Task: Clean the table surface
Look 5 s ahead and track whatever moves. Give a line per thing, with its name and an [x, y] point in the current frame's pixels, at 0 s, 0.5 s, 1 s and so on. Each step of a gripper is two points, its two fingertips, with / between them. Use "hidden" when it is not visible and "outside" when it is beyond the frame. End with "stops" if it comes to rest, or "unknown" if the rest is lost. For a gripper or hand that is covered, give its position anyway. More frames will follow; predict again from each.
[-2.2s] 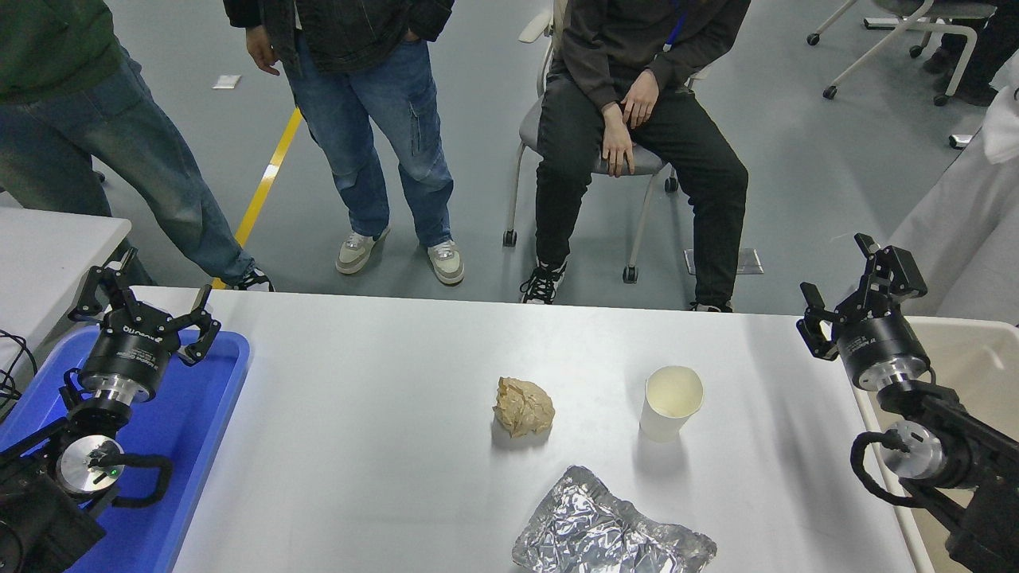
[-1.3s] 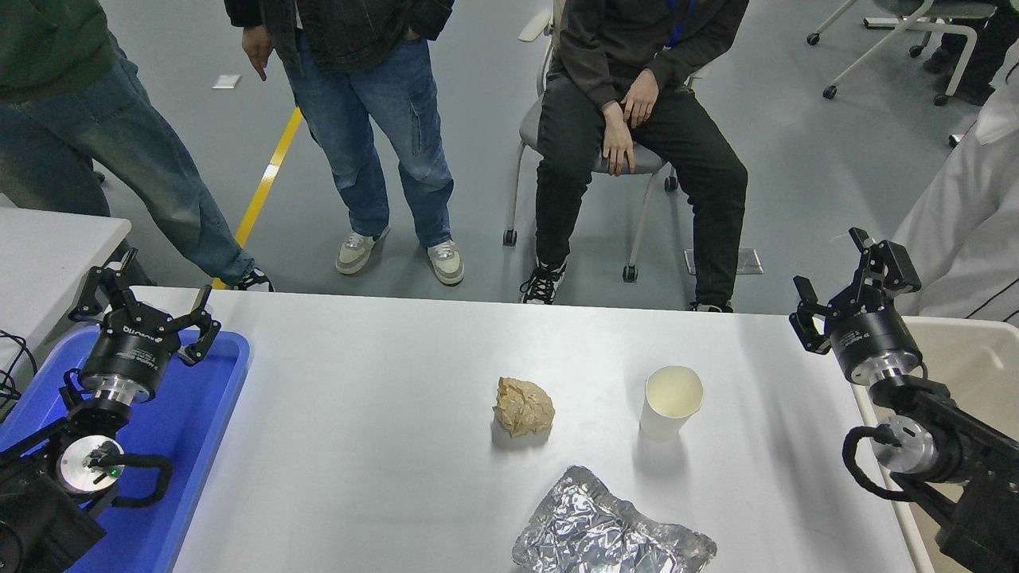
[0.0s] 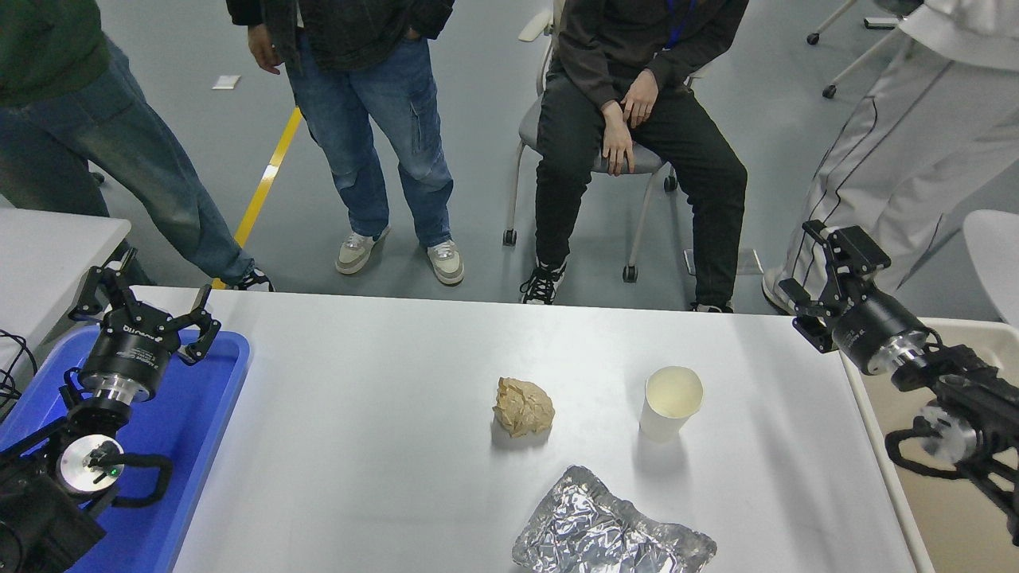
white paper cup: [670, 401] [670, 401] [670, 401] [670, 401] [670, 401] [670, 401] [670, 401] [665, 399] [670, 378] [693, 336] [721, 303]
robot's right gripper: [807, 221]/[784, 273] [742, 245]/[753, 293] [703, 294]/[741, 322] [681, 337]/[734, 350] [661, 362]/[718, 373] [667, 389]/[725, 400] [668, 395]/[699, 400] [677, 405]/[677, 405] [674, 391]/[674, 391] [706, 335]/[706, 335] [732, 305]/[732, 305]

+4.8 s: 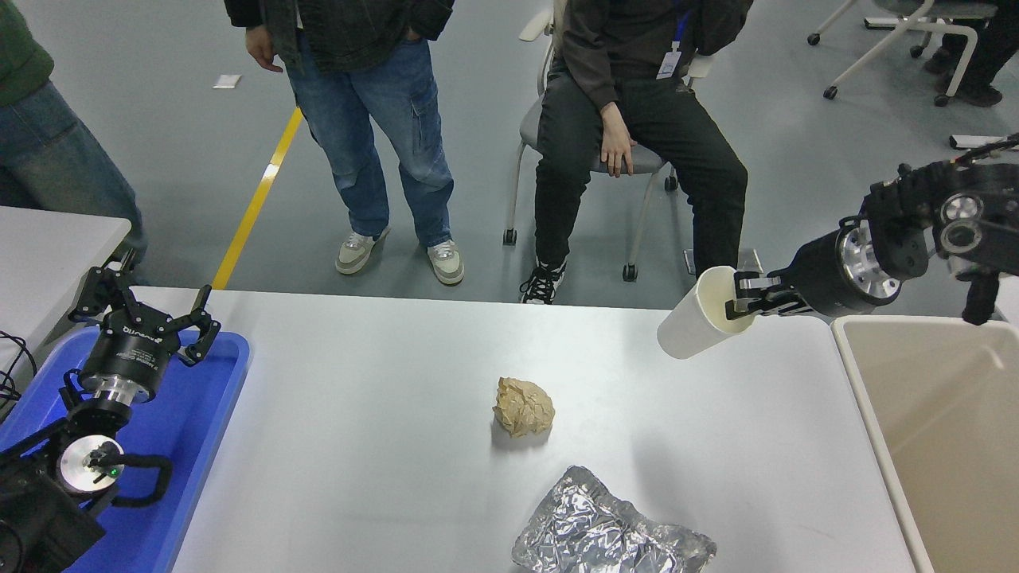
white paper cup: [707, 312] [756, 291] [854, 291] [967, 322] [1004, 356] [1017, 404] hidden [1003, 450] [988, 458] hidden hidden
robot's right gripper: [719, 313]/[719, 313] [758, 289]/[758, 289] [859, 284]/[859, 284] [995, 318]/[995, 318] outside outside outside outside [1008, 443]/outside [990, 429]/outside [991, 416]/outside

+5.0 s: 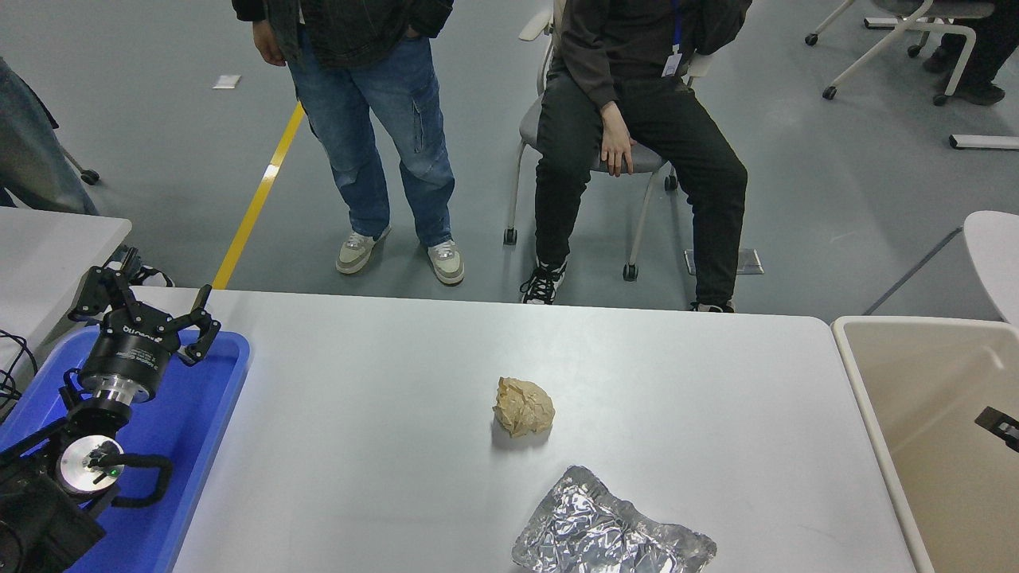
robot's right gripper: [991, 416]/outside [1015, 390]/outside outside outside [990, 235]/[960, 294] [917, 220]/[870, 275] [899, 237]/[839, 283] [900, 262]/[837, 300] [918, 269]/[851, 302] [899, 277]/[836, 311] [859, 266]/[807, 311]

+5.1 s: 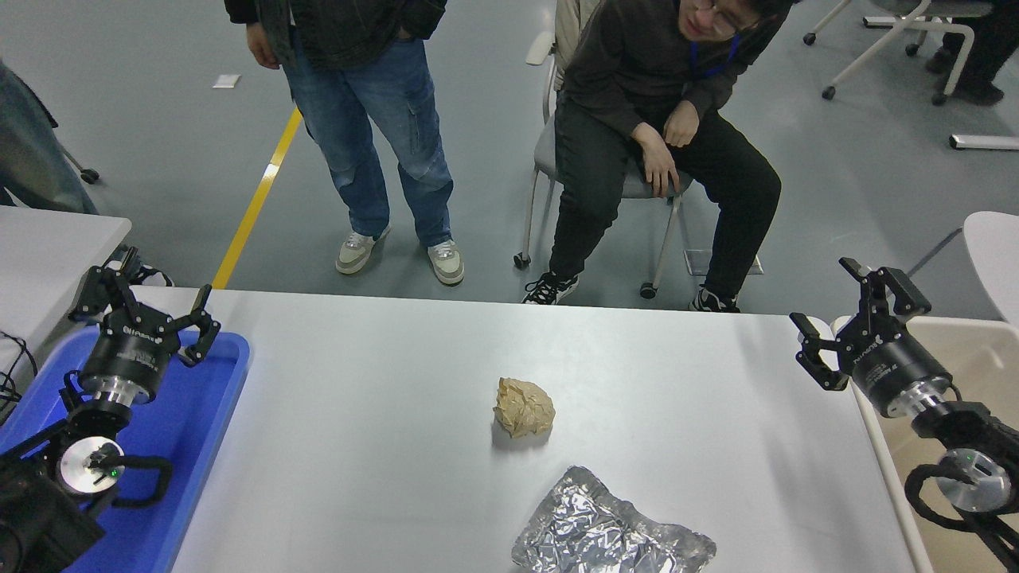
crumpled aluminum foil tray: [607, 535] [607, 535] [607, 535] [607, 535] [607, 535] [607, 535] [607, 535] [607, 535] [603, 529] [606, 510] [619, 469]
robot's right gripper: [852, 261]/[802, 308] [794, 249]/[771, 308] [722, 276]/[732, 329] [650, 365]/[689, 391] [629, 454]/[678, 447] [619, 506]/[664, 478] [623, 523]/[663, 492] [615, 538]/[637, 519] [629, 527]/[629, 527] [626, 505]/[626, 505] [644, 459]/[644, 459]

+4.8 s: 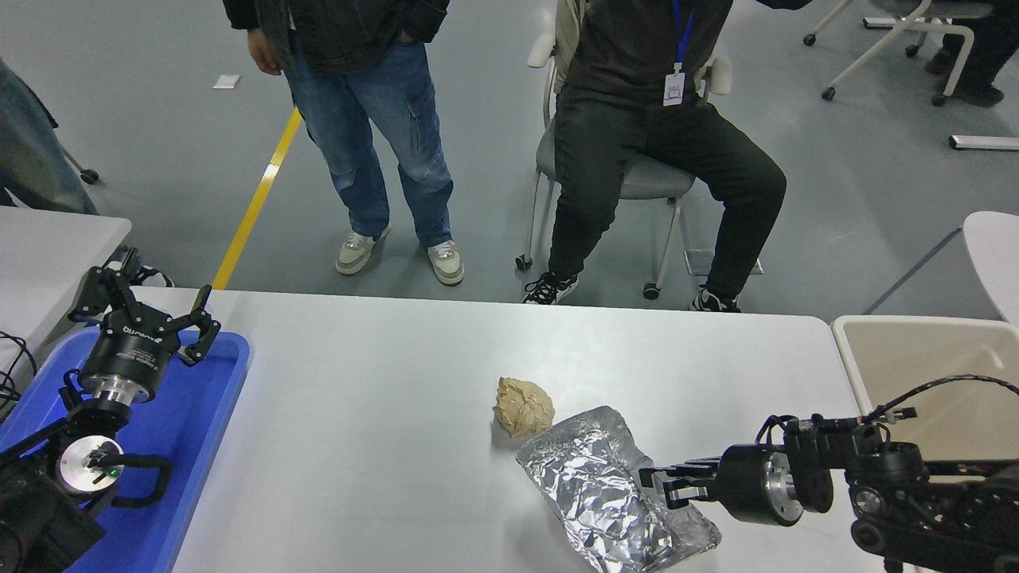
crumpled aluminum foil tray: [611, 493] [634, 427] [687, 330] [785, 291] [924, 280] [996, 295] [1016, 340] [1016, 398] [1003, 429] [995, 441] [988, 452]
robot's right gripper: [635, 481]/[635, 481] [659, 405]/[659, 405] [705, 320]/[705, 320] [806, 284]/[806, 284] [944, 262]/[944, 262] outside outside outside outside outside outside

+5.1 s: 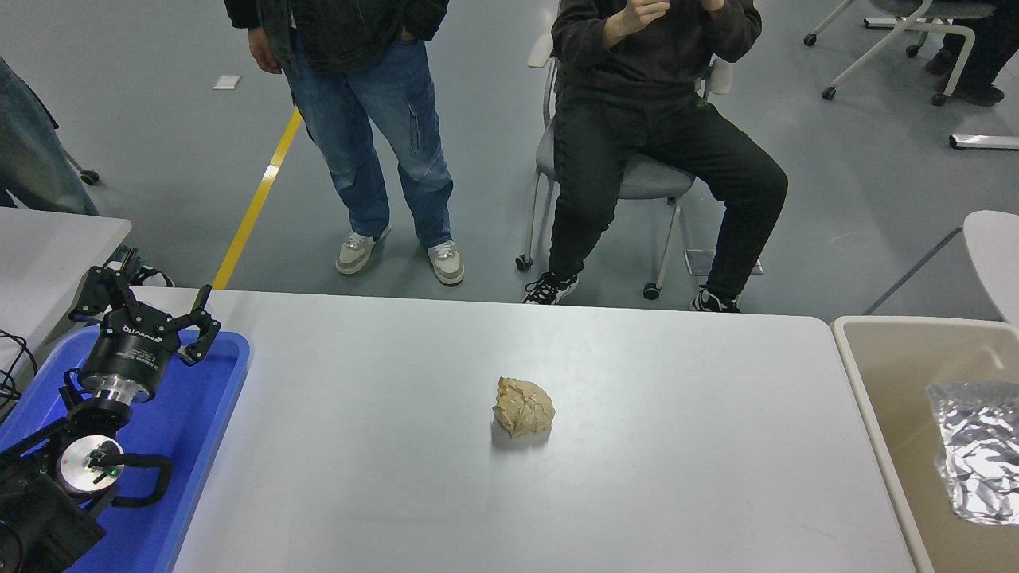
robot's right gripper: outside outside outside outside outside outside [1017, 195]/[940, 243] [878, 193]/[808, 238] [872, 210]/[805, 251] [868, 240]/[810, 282] [834, 249]/[785, 293]

